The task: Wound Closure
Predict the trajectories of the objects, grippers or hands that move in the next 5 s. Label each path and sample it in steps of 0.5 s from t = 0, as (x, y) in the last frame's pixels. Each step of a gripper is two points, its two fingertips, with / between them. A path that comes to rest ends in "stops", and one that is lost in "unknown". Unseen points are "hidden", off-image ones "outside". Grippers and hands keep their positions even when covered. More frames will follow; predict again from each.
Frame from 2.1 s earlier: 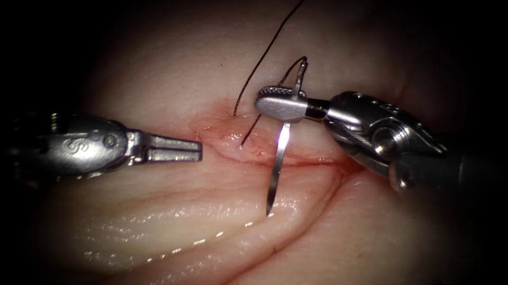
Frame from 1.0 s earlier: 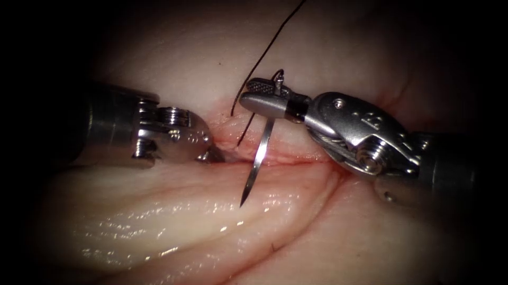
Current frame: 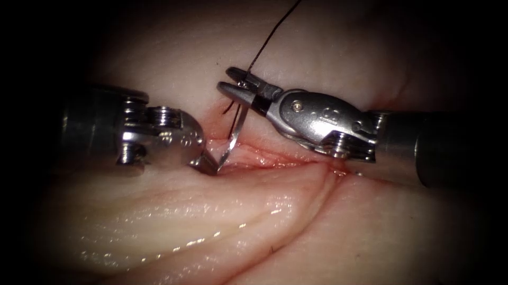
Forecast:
curved suture needle: (237, 127) (234, 125) (233, 122) (233, 119) (232, 121) (229, 125) (228, 127) (225, 129) (219, 140) (213, 150) (208, 158)
black suture thread: (251, 67) (249, 69) (249, 67) (249, 65) (249, 68) (250, 70) (250, 70) (249, 73) (253, 81) (257, 89) (254, 87)
left gripper: (219, 170)/(215, 174) (216, 145)/(215, 153) (211, 172)/(211, 180) (208, 190)/(208, 198) (201, 199)/(201, 207) (201, 203)/(201, 211) (203, 208)/(202, 216) (203, 212)/(202, 219) (198, 222)/(198, 228) (187, 226)/(187, 234) (175, 227)/(174, 234)
right gripper: (217, 86)/(227, 71) (215, 87)/(224, 72) (215, 85)/(224, 70) (213, 83)/(223, 68) (210, 89)/(219, 74) (205, 95)/(213, 81) (204, 94)/(212, 81) (201, 99)/(207, 89) (192, 110)/(198, 101) (183, 120)/(189, 112) (180, 136)/(186, 127)

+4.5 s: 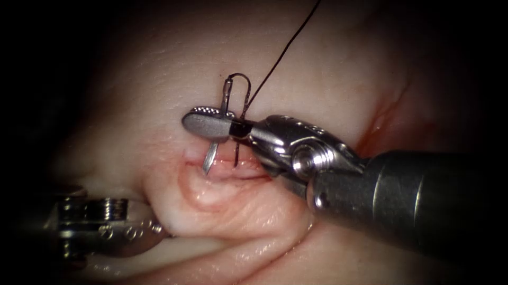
curved suture needle: (213, 150) (208, 158) (203, 166) (198, 168) (187, 152) (181, 148) (185, 161) (206, 159) (229, 149) (238, 139) (240, 129)
black suture thread: (257, 89) (254, 87) (252, 86) (248, 82) (247, 78) (252, 82) (256, 84) (254, 80) (252, 76) (253, 75) (254, 72)
left gripper: (187, 226)/(187, 234) (175, 227)/(174, 234) (163, 228)/(162, 235) (154, 228)/(153, 235) (162, 224)/(161, 231) (167, 226)/(166, 234) (164, 227)/(164, 236) (170, 207)/(181, 226) (181, 185)/(185, 206) (185, 167)/(179, 196) (185, 146)/(177, 195)
right gripper: (183, 120)/(189, 112) (180, 136)/(186, 127) (178, 151)/(183, 143) (172, 157)/(177, 149) (159, 128)/(163, 122) (147, 116)/(152, 111) (153, 138)/(157, 132) (176, 145)/(181, 131) (195, 146)/(205, 121) (218, 144)/(232, 115) (250, 139)/(264, 108)

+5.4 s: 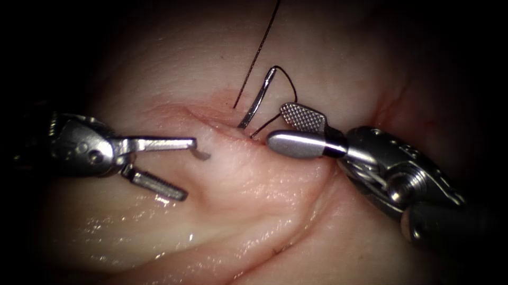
curved suture needle: (241, 125) (233, 137) (217, 163) (189, 211) (164, 249) (142, 241) (142, 240) (141, 241) (140, 241) (132, 247) (116, 252)
black suture thread: (254, 71) (252, 77) (250, 81) (248, 81) (246, 82) (242, 89) (241, 91) (238, 95) (236, 99) (232, 104) (230, 108)
left gripper: (196, 143)/(186, 196) (198, 160)/(191, 192) (191, 186)/(186, 204) (172, 228)/(168, 241) (148, 270)/(144, 278) (126, 279)/(120, 284) (124, 281)/(119, 284) outside outside outside outside
right gripper: (268, 140)/(281, 109) (272, 147)/(285, 116) (275, 156)/(289, 121) (276, 169)/(292, 124) (272, 179)/(292, 120) (220, 179)/(237, 125) (193, 156)/(196, 142) (200, 169)/(209, 142) (208, 183)/(221, 142) (210, 190)/(229, 141) (215, 200)/(236, 150)

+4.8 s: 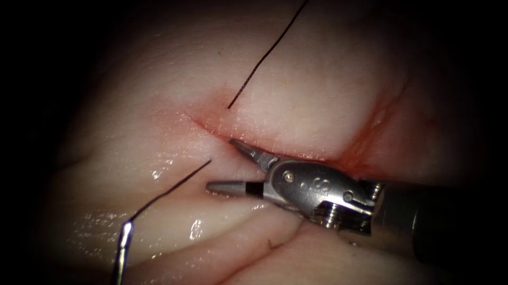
curved suture needle: (121, 256) (108, 245) (103, 251) (98, 235) hidden hidden hidden hidden hidden hidden hidden
black suture thread: (229, 108) (233, 108) (233, 108) (234, 109) (228, 130) (223, 151) (221, 155) (227, 135) (233, 114) (234, 138) (228, 173)
right gripper: (206, 187)/(230, 141) (227, 220)/(245, 164) (198, 201)/(213, 141) (206, 165)/(208, 157) (216, 211)/(223, 198) (226, 257)/(238, 240) (228, 266)/(242, 248) (220, 219)/(229, 206) (212, 172)/(216, 164) (220, 173)/(223, 165) outside

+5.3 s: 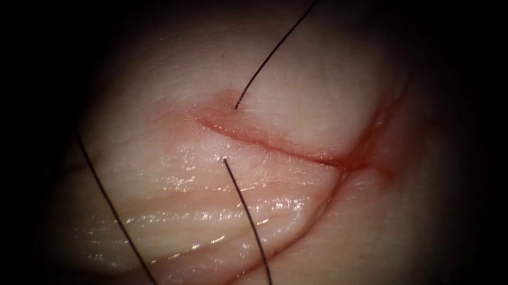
black suture thread: (225, 164) (223, 160) (223, 158) (224, 164) (226, 174) (221, 177) (223, 156) (224, 148) (229, 149) (230, 147) (229, 142)
left gripper: outside outside outside outside outside outside outside outside (8, 103)/(17, 118) (19, 103)/(30, 119) (27, 103)/(39, 120)
right gripper: outside (268, 284)/(280, 234) (234, 228)/(247, 171) outside outside outside (242, 281)/(252, 211) (222, 227)/(234, 163) (215, 195)/(222, 165) outside outside

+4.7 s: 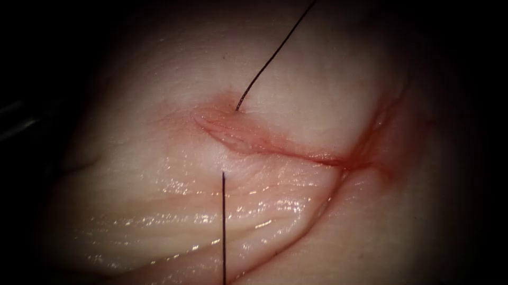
left gripper: (26, 103)/(38, 120) (27, 103)/(39, 120) (44, 103)/(52, 116) (55, 102)/(61, 112) (54, 101)/(61, 112) (54, 103)/(60, 115) (56, 105)/(62, 117) (59, 106)/(65, 118) (63, 107)/(68, 119) (70, 109)/(76, 121) (79, 112)/(84, 124)
right gripper: outside outside outside (216, 174)/(224, 135) (223, 177)/(225, 166) outside outside outside (228, 188)/(230, 177) (250, 235)/(252, 222) outside

